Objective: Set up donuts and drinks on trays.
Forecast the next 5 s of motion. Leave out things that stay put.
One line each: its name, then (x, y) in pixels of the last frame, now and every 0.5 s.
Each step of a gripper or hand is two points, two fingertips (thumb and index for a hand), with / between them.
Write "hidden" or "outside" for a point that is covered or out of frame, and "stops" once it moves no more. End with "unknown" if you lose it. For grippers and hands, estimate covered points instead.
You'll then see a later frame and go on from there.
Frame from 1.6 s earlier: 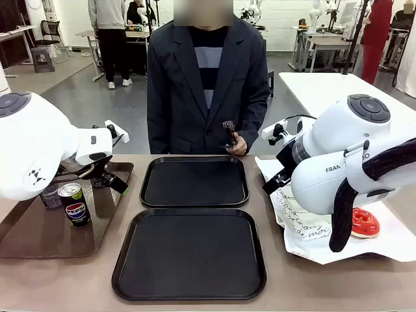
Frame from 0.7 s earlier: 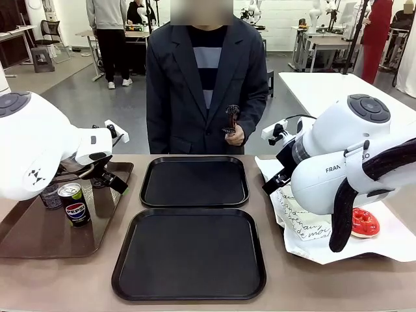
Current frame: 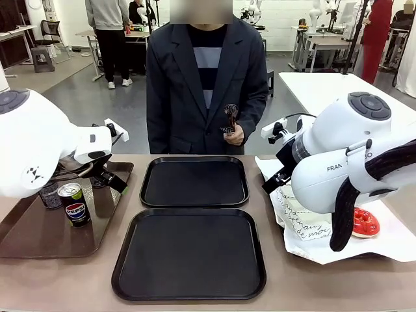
purple glazed donut: hidden hidden (326, 175) (326, 175) (326, 175) (326, 175) (326, 175) (326, 175) (326, 175) (330, 166) (327, 147)
metal tongs: (230, 120) (230, 120) (230, 121) (230, 121) (231, 121) (235, 121) (252, 122) (310, 131) (340, 149) (339, 149) (326, 140)
hand on the right: (234, 125)/(224, 136) (234, 124)/(223, 135) (234, 124)/(223, 136) (235, 124)/(224, 136) (237, 124)/(225, 136) (241, 123)/(230, 137) (257, 123)/(251, 137) (309, 125)/(320, 137) (335, 141)/(352, 148) (336, 142)/(351, 149) (322, 135)/(334, 143)
robot's left gripper: (123, 191)/(103, 177) (86, 194)/(71, 176) (65, 198)/(52, 179) (55, 167)/(45, 169) (6, 128)/(12, 154) outside outside outside outside outside outside
robot's right gripper: (288, 175)/(266, 190) (319, 175)/(295, 194) (340, 179)/(316, 200) (354, 177)/(334, 177) (402, 155)/(403, 128) outside outside stops

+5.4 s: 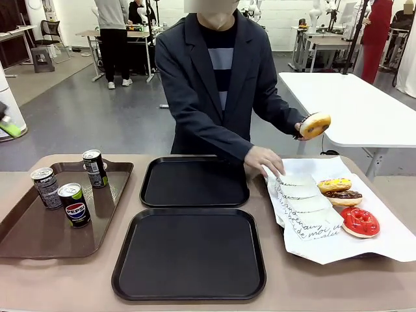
black Pepsi can: (75, 205) (75, 205) (75, 205) (75, 205) (75, 205) (75, 205) (75, 205) (75, 205) (75, 205) (72, 205) (63, 199)
purple glazed donut: (315, 125) (306, 118) (239, 113) (190, 134) (201, 165) (213, 196) (220, 228) (228, 261) stops
white paper donut holder: (296, 181) (287, 167) (196, 151) (192, 150) (203, 181) (214, 212) (222, 240) (229, 268) stops
metal tongs: (304, 131) (297, 125) (254, 119) (224, 128) (238, 121) (251, 114) (248, 113) (244, 111) (229, 112) (224, 111) (246, 118)
hand on the left: (280, 166)/(285, 174) (274, 158)/(278, 168) (181, 136)/(182, 144) (176, 136)/(179, 144) (185, 166)/(188, 176) (194, 196)/(196, 209) (192, 182)/(191, 191) (190, 168)/(186, 174) outside outside outside
hand on the right: (296, 126)/(302, 139) (291, 122)/(294, 136) (262, 120)/(263, 133) (233, 125)/(235, 133) (239, 122)/(239, 133) (244, 118)/(244, 133) (241, 119)/(241, 133) (239, 119)/(238, 132) (231, 122)/(223, 133) (227, 121)/(219, 132) (247, 124)/(244, 135)
robot's left gripper: (19, 136)/outside (73, 172)/(36, 173) (83, 187)/(48, 186) (81, 188)/(46, 187) (83, 185)/(48, 184) (87, 191)/(53, 191) (90, 198)/(58, 198) (91, 200)/(58, 200) (88, 206)/(62, 205) (80, 207)/(65, 207) (74, 198)/(52, 197)

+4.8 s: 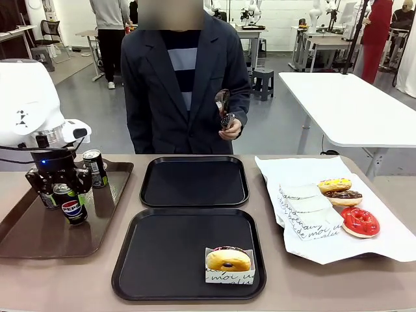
black Pepsi can: (71, 203) (51, 193) (37, 185) (58, 183) (105, 187) (148, 192) (154, 197) (155, 200) (162, 216) (164, 224) (164, 227)
yellow glazed donut: (335, 186) (335, 186) (335, 186) (335, 182) (334, 162) (323, 142) (306, 129) (299, 123) (296, 119) (272, 114) (237, 111)
white paper donut holder: (300, 195) (300, 195) (300, 195) (300, 195) (300, 195) (300, 195) (300, 195) (301, 193) (299, 190) (236, 162) (199, 143)
metal tongs: (225, 111) (278, 128) (326, 146) (347, 163) (336, 152) (316, 141) (295, 134) (290, 129) (288, 127) (274, 124) (252, 121)
hand on the left: outside outside outside outside outside (180, 146)/(174, 150) (251, 161)/(246, 167) (280, 183)/(282, 191) (284, 183)/(287, 190) (223, 151)/(223, 158) (186, 132)/(185, 138)
hand on the right: (228, 122)/(220, 133) (275, 128)/(280, 139) (318, 137)/(335, 147) (340, 152)/(356, 161) (327, 144)/(342, 151) (308, 136)/(318, 144) (290, 130)/(294, 141) (285, 126)/(288, 138) (282, 124)/(285, 136) (274, 123)/(275, 135) (256, 119)/(257, 131)
robot's left gripper: (76, 205)/(65, 205) (57, 188)/(33, 186) (48, 187)/(23, 185) (69, 180)/(45, 177) (121, 182)/(99, 177) (160, 196)/(141, 189) (164, 202)/(146, 195) (164, 202)/(146, 195) (172, 219)/(156, 211) (171, 231)/(156, 223) (174, 231)/(153, 219)

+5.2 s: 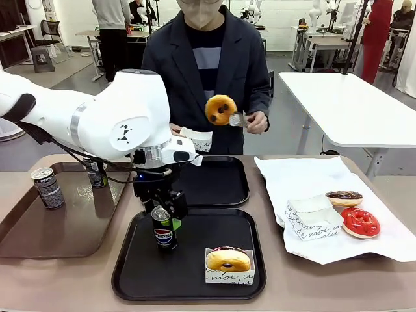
yellow glazed donut: (221, 110) (198, 126) (197, 133) (210, 165) (227, 219) (227, 225) stops
white paper donut holder: (196, 140) (196, 139) (198, 140) (212, 175) (228, 225) (228, 229) stops
metal tongs: (242, 120) (225, 125) (244, 110) (252, 115) (259, 116) (256, 117) (248, 119) (242, 119) (235, 119) (248, 125) (308, 141)
hand on the left: (183, 129)/(182, 136) (183, 130)/(183, 136) (184, 131)/(185, 137) (194, 162)/(196, 173) (210, 203)/(207, 216) (193, 181)/(185, 191) (172, 153)/(161, 157) outside outside outside outside
hand on the right: (246, 118)/(248, 128) (234, 120)/(235, 128) (246, 118)/(242, 131) (250, 120)/(246, 133) (254, 118)/(251, 133) (250, 119)/(246, 134) (243, 120)/(236, 134) (237, 120)/(229, 134) (230, 120)/(223, 133) (241, 122)/(238, 136) (296, 131)/(305, 142)
robot's left gripper: (176, 228)/(152, 213) (163, 217)/(137, 202) (122, 218)/(95, 203) (107, 216)/(80, 205) (108, 216)/(81, 205) (71, 178)/(43, 182) (44, 167)/(15, 176) (40, 166)/(9, 175) (40, 167)/(9, 175) (54, 167)/(21, 173) (58, 170)/(24, 173)

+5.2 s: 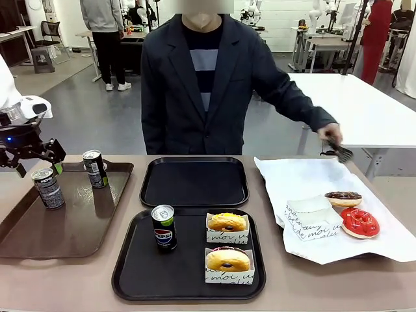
black Pepsi can: (47, 189) (47, 189) (47, 189) (47, 189) (47, 189) (42, 183) (21, 173) (13, 169) (16, 170) (75, 167) (114, 172)
chocolate glazed donut: (343, 198) (338, 180) (332, 162) (319, 143) (297, 129) (293, 123) (289, 122) (260, 120) (213, 118) (197, 130) (207, 150)
white paper donut holder: (309, 209) (309, 209) (309, 209) (309, 209) (309, 209) (309, 209) (270, 177) (232, 153) (199, 141) (197, 139) (208, 157)
metal tongs: (337, 149) (331, 147) (326, 146) (310, 143) (288, 133) (284, 129) (282, 129) (263, 126) (235, 121) (225, 120) (240, 117)
hand on the left: outside outside outside (176, 141)/(170, 147) (224, 148)/(221, 154) (279, 186)/(281, 195) (254, 167)/(257, 179) (218, 144)/(220, 157) (187, 130)/(189, 140) (184, 128)/(186, 137) (193, 146)/(196, 155)
hand on the right: (322, 135)/(336, 144) (318, 136)/(332, 145) (315, 137)/(328, 146) (303, 136)/(312, 147) (282, 128)/(286, 141) (278, 125)/(281, 138) (276, 125)/(278, 139) (262, 123)/(264, 135) (239, 118)/(242, 128) (232, 117)/(234, 125) (244, 117)/(243, 129)
robot's left gripper: (58, 172)/(25, 175) (62, 180)/(29, 183) (64, 187)/(34, 189) (59, 187)/(42, 188) (52, 187)/(48, 187) (55, 180)/(34, 182) (28, 163)/(5, 164) (21, 163)/outside (23, 163)/outside (90, 165)/(71, 160) (143, 170)/(126, 165)

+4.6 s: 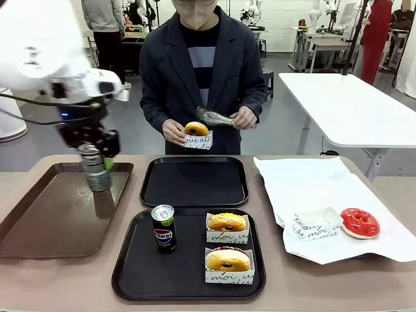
black Pepsi can: (95, 168) (119, 173) (77, 195) (45, 206) (45, 209) (94, 190) (121, 180) (126, 180) (127, 181) (133, 181) (106, 193)
chocolate glazed donut: (196, 133) (210, 155) (220, 176) (224, 185) stops
white paper donut holder: (197, 139) (211, 161) (221, 182) (224, 190) stops
white paper donut holder: (318, 224) (318, 224) (318, 224) (318, 224) (318, 224) (318, 224) (318, 224) (318, 224) (318, 224) (275, 160) (181, 148)
metal tongs: (225, 120) (244, 117) (255, 116) (255, 120) (246, 120) (245, 120) (255, 119) (272, 117) (282, 116) (289, 122) (324, 166)
hand on the left: (184, 129)/(186, 136) (196, 151)/(199, 159) (205, 171)/(206, 182) (188, 157)/(185, 164) outside outside (207, 138)/(207, 144) (263, 175)/(260, 184) (307, 218)/(311, 231) (259, 161)/(261, 171) (172, 137)/(168, 147)
hand on the right: (232, 116)/(234, 125) (246, 118)/(246, 130) (253, 119)/(251, 133) (252, 122)/(249, 136) (244, 122)/(239, 136) (243, 121)/(238, 136) (250, 120)/(247, 135) (262, 117)/(262, 132) (270, 113)/(270, 128) (276, 117)/(278, 133) (308, 151)/(320, 162)
robot's left gripper: (106, 166)/(87, 162) (146, 172)/(130, 167) (87, 193)/(72, 185) (61, 204)/(45, 196) (58, 208)/(43, 201) (99, 190)/(86, 181) (137, 180)/(124, 173) (137, 181)/(124, 174) (137, 182)/(125, 175) (143, 182)/(130, 175) (115, 198)/(103, 188)

